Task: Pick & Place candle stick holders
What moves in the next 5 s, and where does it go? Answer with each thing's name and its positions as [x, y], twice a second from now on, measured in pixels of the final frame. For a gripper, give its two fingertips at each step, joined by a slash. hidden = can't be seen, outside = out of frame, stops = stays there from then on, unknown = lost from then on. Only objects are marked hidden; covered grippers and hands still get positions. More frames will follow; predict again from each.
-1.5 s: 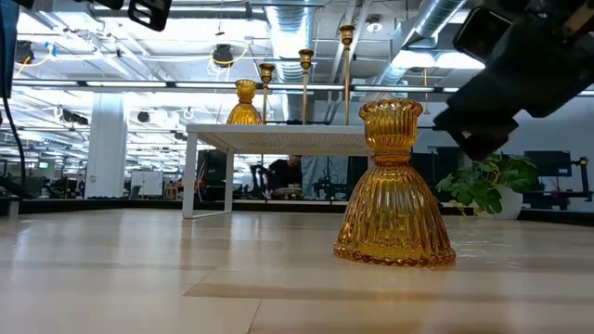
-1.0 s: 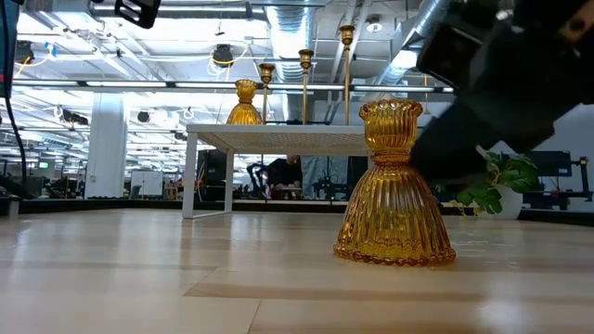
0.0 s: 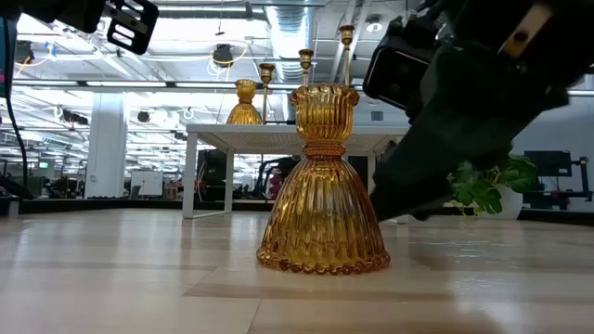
amber ribbed glass candle holder: [324, 179] [324, 179] [324, 179] [324, 179] [324, 179] [343, 179] [347, 174] [310, 66] [299, 61] [299, 77] [298, 100]
robot's right gripper: [385, 178]/[363, 215] [394, 95]/[384, 131] [337, 17]/[335, 54] [328, 71]/[332, 102] [340, 86]/[345, 114] [331, 120]/[337, 145] [352, 123]/[352, 125] [321, 27]/[321, 28] [302, 36]/[302, 37] [306, 57]/[306, 58] [302, 82]/[303, 82]

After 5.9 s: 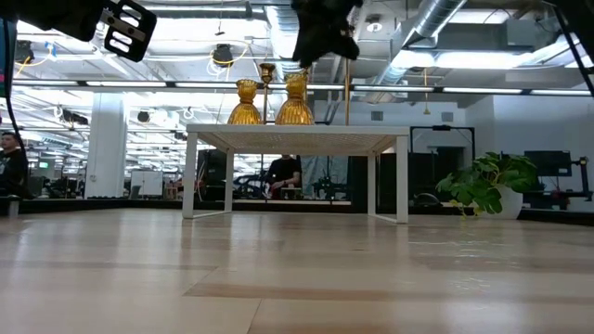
robot's left gripper: outside outside [73, 8]/[71, 7] [72, 8]/[71, 8] [68, 20]/[66, 19] [68, 21]/[67, 21] [69, 21]/[67, 20] [69, 21]/[67, 20] [31, 40]/[28, 39] outside outside
robot's right gripper: [294, 61]/[299, 66] [297, 27]/[298, 27] [275, 71]/[275, 71] [270, 92]/[270, 92] [274, 79]/[274, 79] [280, 87]/[280, 87] [286, 89]/[286, 89] [291, 95]/[291, 95] [290, 49]/[290, 49] [312, 15]/[312, 15] outside

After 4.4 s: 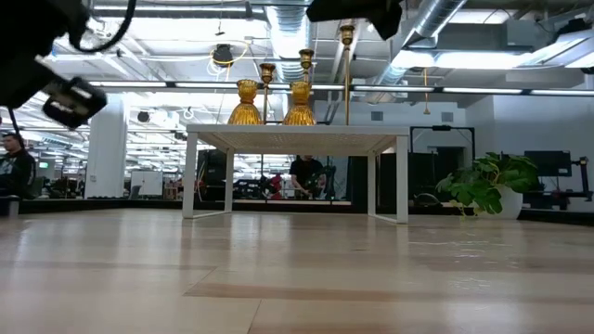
amber ribbed glass candle holder: hidden hidden hidden [173, 179] [240, 183] [253, 184] stops
robot's left gripper: outside outside outside [177, 175]/[177, 175] [212, 136]/[211, 136] [232, 155]/[231, 155] [233, 158]/[219, 157] [252, 150]/[234, 139] [272, 172]/[260, 165] [274, 164]/[268, 160] [275, 161]/[269, 156]
robot's right gripper: [308, 15]/[308, 15] outside outside outside outside outside outside stops

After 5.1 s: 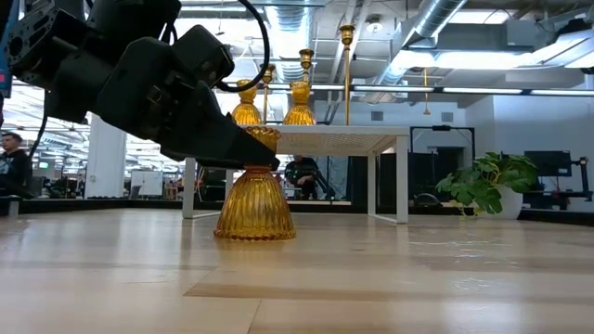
amber ribbed glass candle holder: [256, 184] [286, 152] [267, 119] [248, 84] [239, 88] [230, 98] [224, 93] [219, 91] [208, 86] [198, 80] [202, 77]
robot's left gripper: [275, 161]/[270, 156] [300, 131]/[296, 122] [288, 99]/[278, 87] [277, 53]/[263, 35] [268, 68]/[252, 49] [259, 79]/[243, 58] [257, 74]/[240, 49] [257, 67]/[240, 42] [259, 65]/[242, 40] [261, 62]/[244, 37] [263, 61]/[247, 35]
robot's right gripper: outside outside [344, 17]/[344, 17] [327, 29]/[327, 29] [281, 16]/[281, 16] [252, 27]/[251, 28] [256, 43]/[254, 43] [252, 42]/[251, 43] [252, 43]/[251, 46] [251, 44]/[251, 44] [256, 43]/[255, 45]

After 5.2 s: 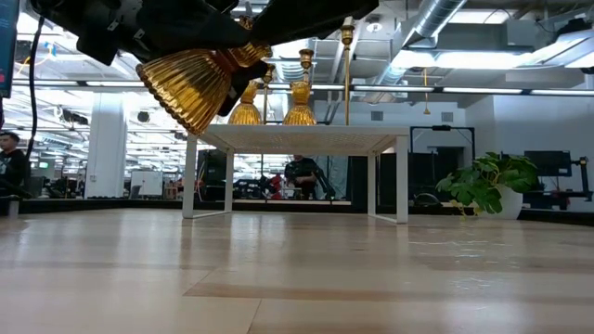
amber ribbed glass candle holder: [204, 75] [206, 74] [204, 74] [201, 74] [204, 59] [223, 39] [277, 48] [329, 69] [347, 59] [362, 55] [364, 71]
robot's left gripper: [265, 58]/[248, 32] [265, 55]/[249, 29] [263, 60]/[247, 35] [262, 60]/[246, 34] [266, 20]/outside [276, 30]/[260, 1] [307, 8]/outside [379, 42]/[380, 27] [379, 46]/[383, 35] [385, 41]/[397, 36] [373, 70]/[386, 68]
robot's right gripper: [256, 38]/[254, 44] [251, 43]/[250, 49] [252, 49]/[252, 49] [267, 52]/[266, 54] [270, 58]/[267, 62] [311, 94]/[308, 95] [342, 100]/[341, 100] [439, 121]/[439, 120] [484, 36]/[484, 36] [471, 67]/[471, 67] [465, 74]/[465, 74]

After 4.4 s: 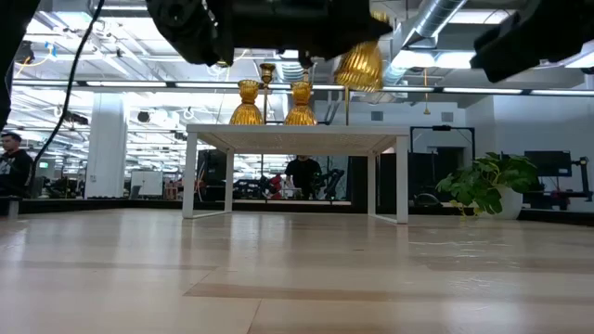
amber ribbed glass candle holder: [301, 105] [296, 106] [291, 108] stops
amber ribbed glass candle holder: [362, 52] [364, 67] [365, 83] [365, 91] [365, 95] [364, 98] stops
robot's left gripper: [381, 29]/[392, 22] [378, 66]/[392, 64] [371, 71]/[385, 68] [371, 79]/[385, 76] [368, 89]/[384, 86] [366, 77]/[383, 74] [367, 73]/[382, 71] [364, 85]/[379, 82] [362, 89]/[377, 86] [358, 91]/[380, 87] [361, 54]/[390, 41]
robot's right gripper: [474, 61]/[474, 61] [465, 74]/[465, 74] [469, 86]/[469, 86] stops

